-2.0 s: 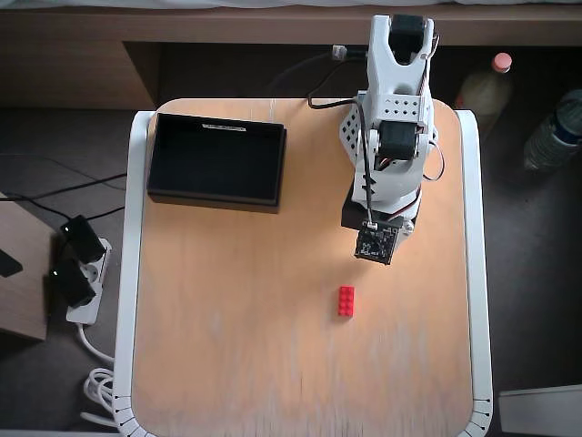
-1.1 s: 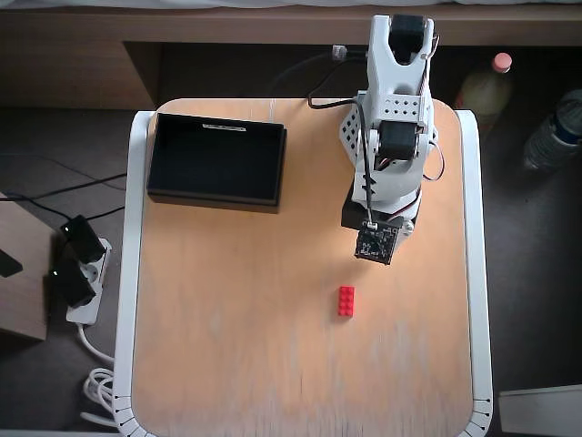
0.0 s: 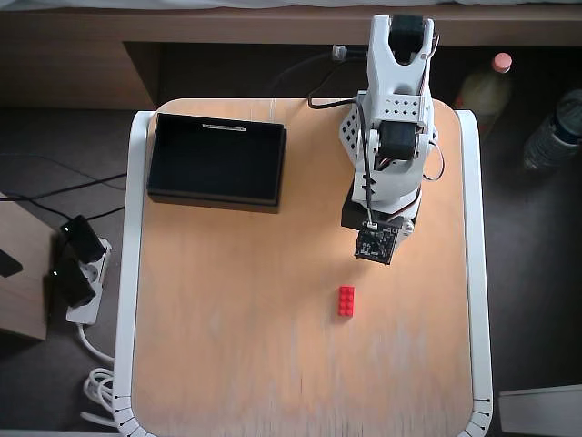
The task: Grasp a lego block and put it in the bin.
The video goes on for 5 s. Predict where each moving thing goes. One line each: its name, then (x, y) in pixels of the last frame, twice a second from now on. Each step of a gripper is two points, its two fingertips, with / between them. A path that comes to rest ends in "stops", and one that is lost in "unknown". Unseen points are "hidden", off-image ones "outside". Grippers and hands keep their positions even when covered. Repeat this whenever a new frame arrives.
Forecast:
gripper: (389, 326)/(389, 326) (389, 326)/(389, 326) (389, 326)/(389, 326) (384, 327)/(384, 327) (366, 337)/(366, 337) (319, 361)/(319, 361) (298, 387)/(301, 383) (309, 406)/(314, 394) (321, 413)/(324, 399) (321, 414)/(324, 401) (322, 413)/(322, 409)

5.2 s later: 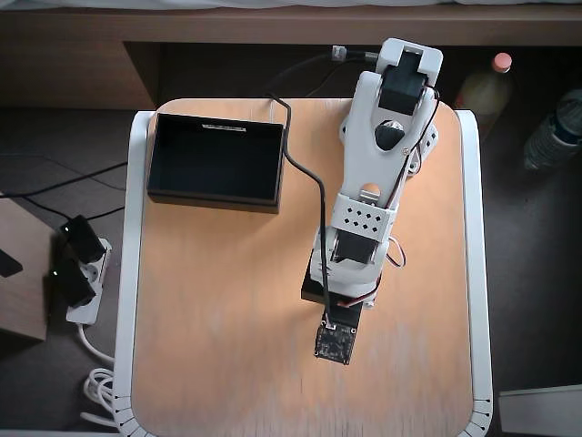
red lego block: hidden hidden hidden (239, 211) (213, 185) (188, 158) hidden hidden hidden (179, 166) (179, 166)
gripper: (321, 413)/(322, 409) (283, 395)/(284, 392) (195, 339)/(199, 337) (109, 231)/(115, 230) (83, 157)/(88, 158) (64, 155)/(70, 157) (65, 157)/(70, 158) (68, 159)/(75, 161) (68, 165)/(80, 168) (113, 217)/(114, 218) (246, 275)/(246, 275)

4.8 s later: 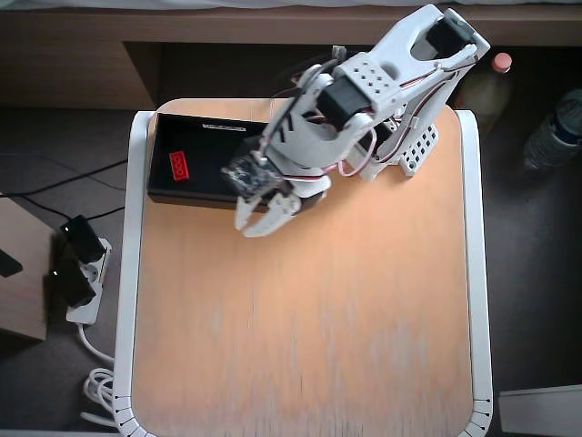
gripper: (189, 253)/(189, 253) (319, 301)/(319, 301) (382, 322)/(382, 322) (387, 328)/(387, 328) (389, 326)/(389, 326) (397, 326)/(397, 326) stops

